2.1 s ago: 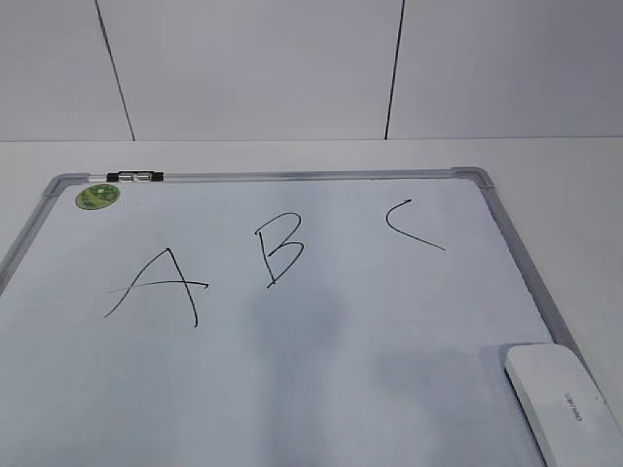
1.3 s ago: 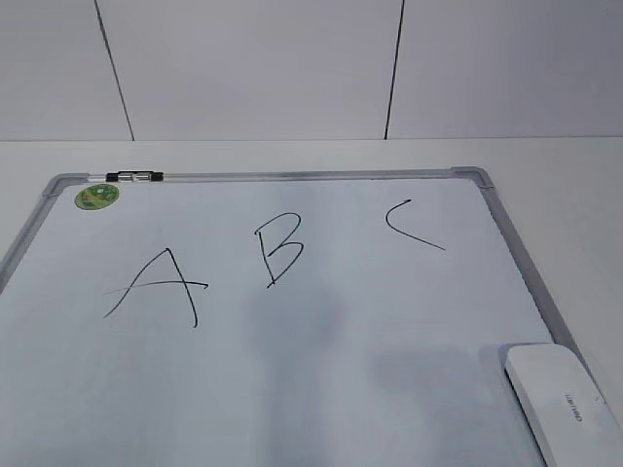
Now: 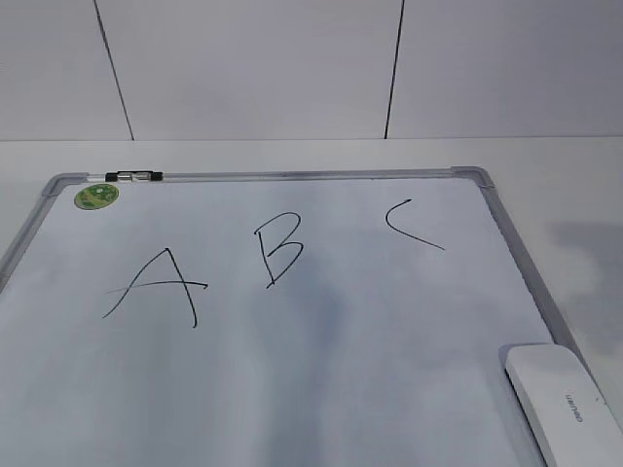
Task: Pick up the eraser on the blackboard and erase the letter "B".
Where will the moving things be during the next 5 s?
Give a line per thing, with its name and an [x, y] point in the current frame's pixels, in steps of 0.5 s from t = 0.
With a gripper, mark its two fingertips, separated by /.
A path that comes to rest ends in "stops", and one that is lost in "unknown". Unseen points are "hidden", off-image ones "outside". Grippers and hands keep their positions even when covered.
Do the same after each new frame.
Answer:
robot's left gripper: outside outside [0, 247]/[23, 248] [23, 254]/[44, 256] [15, 248]/[36, 249] [20, 247]/[41, 248] [25, 247]/[46, 248] [30, 265]/[50, 266] [40, 265]/[44, 265] stops

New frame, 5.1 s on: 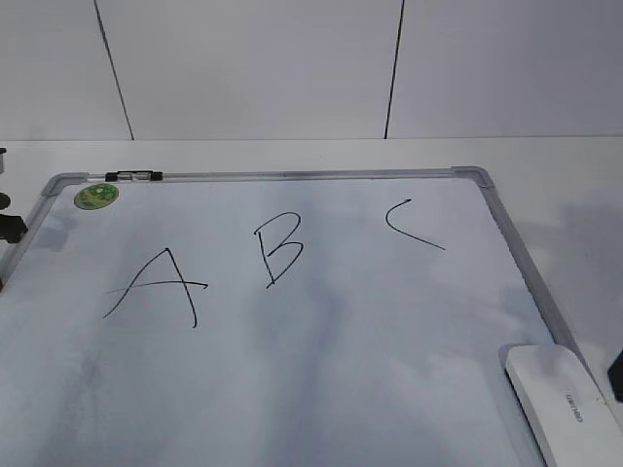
robot's right gripper: outside [602, 424]/outside [560, 408]/outside [543, 413]/outside [527, 425]/[604, 415] [530, 420]/[608, 411] [532, 418]/[608, 409] [529, 413]/[604, 404] [533, 412]/[607, 403] [531, 411]/[606, 402] [526, 426]/[602, 417]

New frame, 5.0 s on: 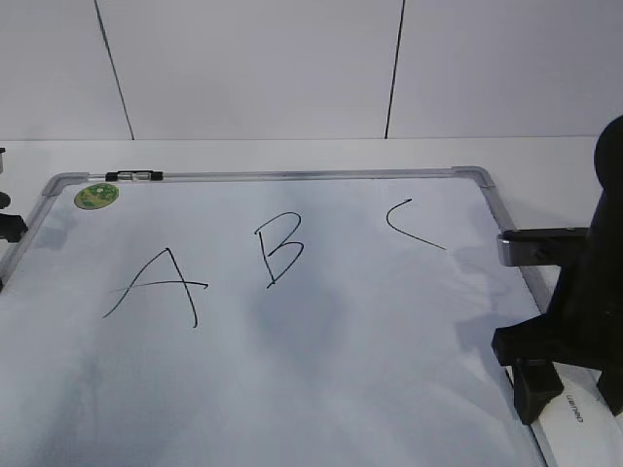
white eraser: [568, 413] [568, 413] [567, 411] [521, 350] [452, 270] [380, 271] [313, 271] [306, 267] [287, 268] [282, 269] [289, 257]
robot's right gripper: [526, 426]/[602, 417] [527, 431]/[597, 423] [527, 425]/[591, 418] [513, 369]/[578, 363] [405, 262]/[460, 254] [291, 253]/[336, 240] [276, 267]/[319, 251] [266, 265]/[309, 249] [249, 277]/[290, 254] [243, 278]/[283, 254] [258, 268]/[299, 250]

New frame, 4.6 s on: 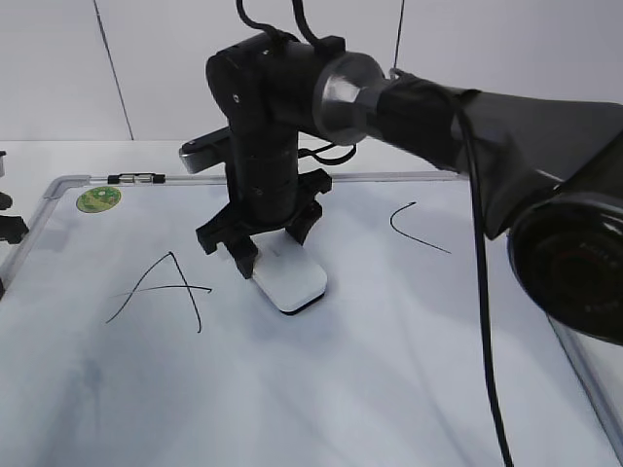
white eraser: [281, 269] [291, 255] [293, 253] [296, 252] [301, 253] [302, 254] [301, 255] [301, 256] [302, 256] [305, 254] [308, 251]
robot's right gripper: [243, 278]/[284, 253] [263, 261]/[304, 245] [265, 258]/[308, 242] [264, 252]/[308, 237] [266, 249]/[311, 235] [263, 251]/[314, 234] [256, 244]/[307, 227] [263, 256]/[313, 239] [267, 254]/[310, 239] [246, 265]/[290, 249] [271, 253]/[313, 238]

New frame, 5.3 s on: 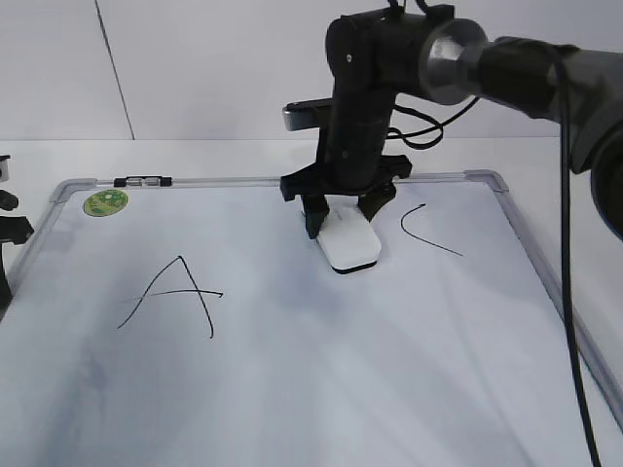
white eraser: [344, 233] [340, 229] [281, 258] [296, 249] [335, 205] [358, 159] [448, 152] [562, 233] [577, 243] [543, 261] [534, 269]
robot's right gripper: [316, 231]/[357, 221] [311, 226]/[352, 218] [221, 273]/[266, 256] [276, 242]/[317, 230] [309, 219]/[349, 213] [306, 141]/[350, 137] [415, 134]/[469, 121] [528, 236]/[592, 224] [534, 246]/[591, 241] [507, 257]/[558, 251] [500, 270]/[550, 264]

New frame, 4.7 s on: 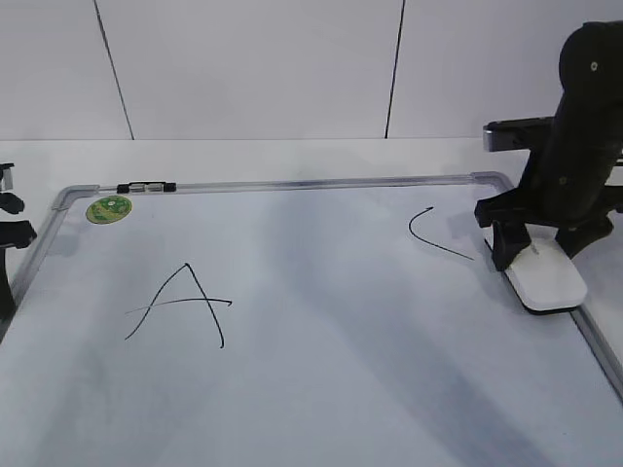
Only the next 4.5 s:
robot's right gripper: [503, 266]/[553, 259] [500, 271]/[550, 265] [500, 272]/[550, 265] [501, 272]/[555, 265] [504, 265]/[559, 258] [503, 266]/[558, 258] [500, 267]/[555, 260] [502, 269]/[558, 263] [504, 269]/[560, 262] [506, 272]/[572, 264]

